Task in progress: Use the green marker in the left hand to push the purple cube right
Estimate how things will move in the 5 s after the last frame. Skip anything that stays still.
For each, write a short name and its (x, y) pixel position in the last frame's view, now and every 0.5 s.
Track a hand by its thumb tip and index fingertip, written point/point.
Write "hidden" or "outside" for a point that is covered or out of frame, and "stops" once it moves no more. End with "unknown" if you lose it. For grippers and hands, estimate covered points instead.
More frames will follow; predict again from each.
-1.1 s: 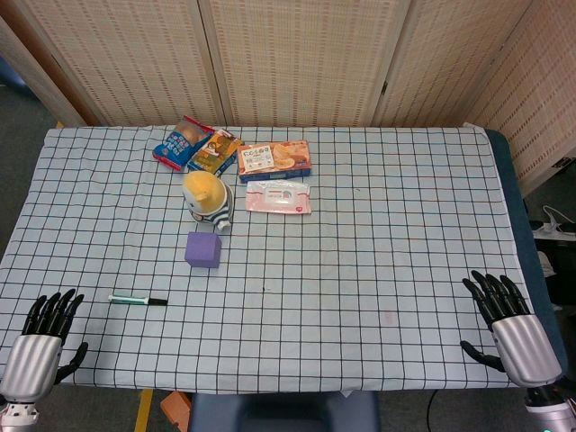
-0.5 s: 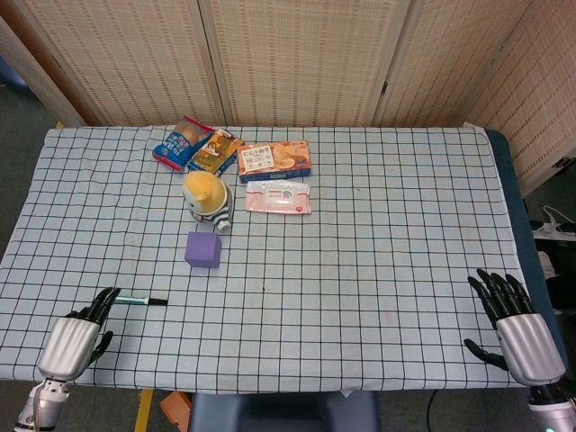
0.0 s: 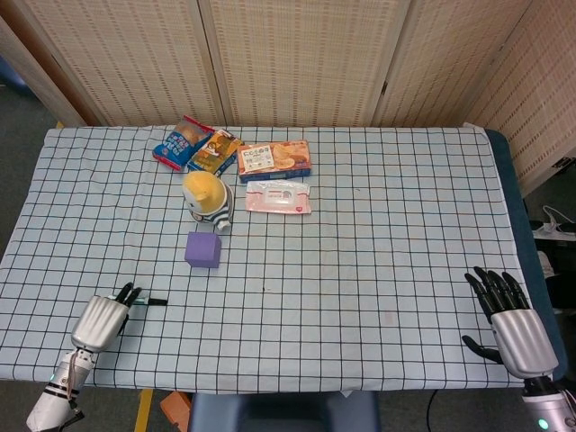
green marker with black cap: (138, 301) (138, 301) (137, 301) (134, 298) (131, 281) (136, 262) (139, 249) (150, 246) (165, 244) (191, 251) (210, 257)
purple cube: (203, 249) (203, 249) (203, 249) (203, 249) (203, 249) (203, 249) (203, 249) (204, 249) (209, 251) (234, 260) (253, 267)
left hand: (126, 317)/(139, 289) (123, 309)/(136, 287) (122, 307)/(134, 289) (121, 303)/(131, 286) (119, 288)/(124, 271) (124, 269)/(130, 251) (125, 255)/(136, 239) (137, 251)/(148, 234) (155, 249)/(166, 232) (180, 255)/(191, 239) (199, 260)/(211, 246)
right hand: (464, 337)/(467, 275) (463, 338)/(464, 276) (463, 339)/(464, 276) (462, 339)/(463, 276) (462, 339)/(463, 277) (464, 338)/(465, 275) (465, 336)/(468, 273) (466, 335)/(468, 272) (469, 337)/(472, 273) (470, 340)/(475, 275) (474, 344)/(479, 279)

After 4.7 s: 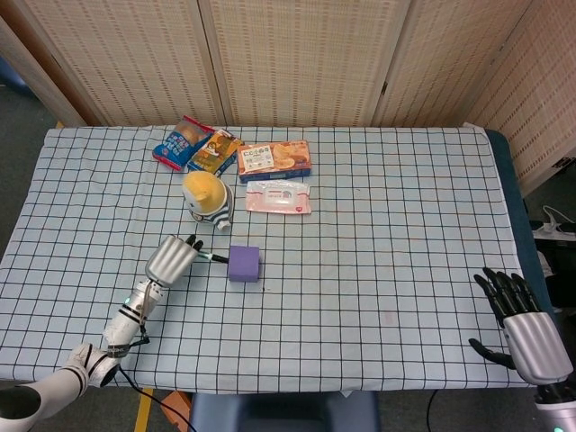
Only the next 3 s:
green marker with black cap: (201, 255) (216, 259) (237, 266) (262, 271) (273, 272) (226, 274) (171, 274)
purple cube: (244, 264) (259, 269) (280, 275) (304, 281) (320, 286) (325, 287) (325, 287)
left hand: (189, 257)/(201, 243) (206, 263)/(217, 249) (228, 269)/(239, 255) (252, 274)/(264, 260) (264, 275)/(275, 261) (216, 278)/(226, 262) (160, 279)/(168, 263)
right hand: (471, 341)/(475, 276) (476, 346)/(482, 281) (478, 352)/(484, 286) (482, 356)/(488, 289) (483, 356)/(490, 289) (477, 356)/(482, 289) (468, 353)/(469, 288)

